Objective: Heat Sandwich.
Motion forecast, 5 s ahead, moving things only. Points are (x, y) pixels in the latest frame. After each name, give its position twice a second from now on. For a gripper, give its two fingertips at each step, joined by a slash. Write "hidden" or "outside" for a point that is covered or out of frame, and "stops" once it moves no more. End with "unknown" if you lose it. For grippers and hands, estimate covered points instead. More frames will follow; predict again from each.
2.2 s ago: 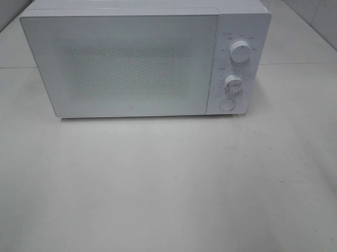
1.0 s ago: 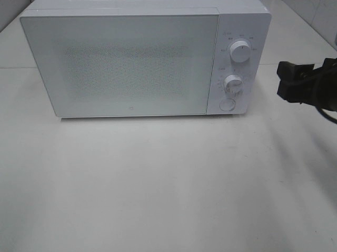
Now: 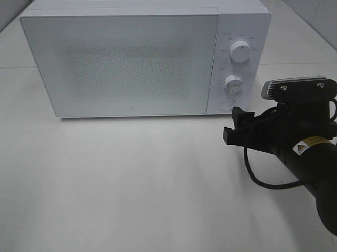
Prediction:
right gripper: (235, 110)/(251, 114) (238, 106)/(256, 110) (246, 102)/(261, 106) (248, 115)/(251, 129) (247, 125)/(248, 130) (236, 134)/(237, 138) (231, 117)/(231, 121) (225, 108)/(226, 112) (225, 103)/(225, 108) stops

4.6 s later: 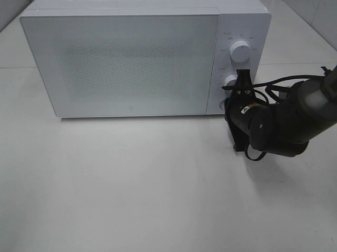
white microwave door: (125, 64) (125, 64) (106, 87) (88, 110) (80, 120) stops
right gripper: (227, 102)/(227, 107) (225, 101)/(225, 105) (224, 101)/(224, 105) (224, 102)/(224, 106) (224, 105)/(225, 109) (226, 110)/(227, 114) (229, 119)/(230, 122) (233, 119)/(235, 123) (238, 131)/(243, 137) (247, 146)/(254, 155) (260, 148)/(270, 162)

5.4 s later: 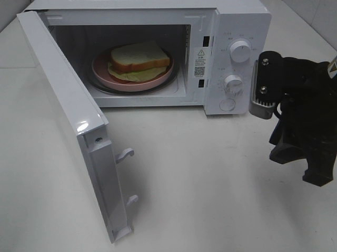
pink plate with sandwich: (133, 67) (133, 67) (133, 67) (133, 67) (133, 67) (133, 67) (133, 67) (133, 67) (133, 67) (133, 67) (142, 66)
right gripper: (270, 141)/(272, 159) (289, 150)/(276, 167) (266, 135)/(257, 154) (232, 115)/(228, 135) (192, 94)/(190, 114) (167, 84)/(165, 104) (150, 82)/(148, 103) (140, 80)/(139, 101) (138, 77)/(136, 95) (148, 80)/(147, 93) (151, 82)/(151, 87)

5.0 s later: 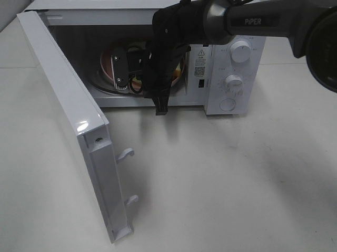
pink plate with sandwich: (142, 66) (142, 69) (142, 79) (142, 84) (146, 90) (162, 98) (181, 108) (210, 121) (255, 133) (296, 134) (312, 138)
right gripper: (151, 82)/(151, 87) (151, 84)/(151, 89) (155, 96)/(156, 101) (163, 102)/(164, 108) (174, 109)/(175, 114) (194, 117)/(195, 123) (216, 127)/(217, 132) (250, 143)/(251, 149) (300, 155)/(301, 161) (336, 155)/(336, 160) (336, 159)/(336, 165)

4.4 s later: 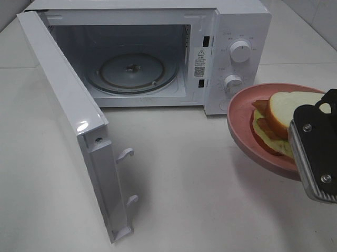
pink plate with sandwich: (293, 133) (309, 137) (325, 141) (336, 145) hidden hidden hidden (336, 153) stops
right gripper: (336, 154)/(336, 160) (336, 158)/(336, 164) (336, 162)/(336, 168) (336, 165)/(336, 171) (336, 165)/(336, 171) (336, 165)/(336, 171) (336, 165)/(336, 171) (329, 164)/(328, 169) (331, 162)/(321, 172) (330, 152)/(316, 165) (334, 137)/(321, 150)

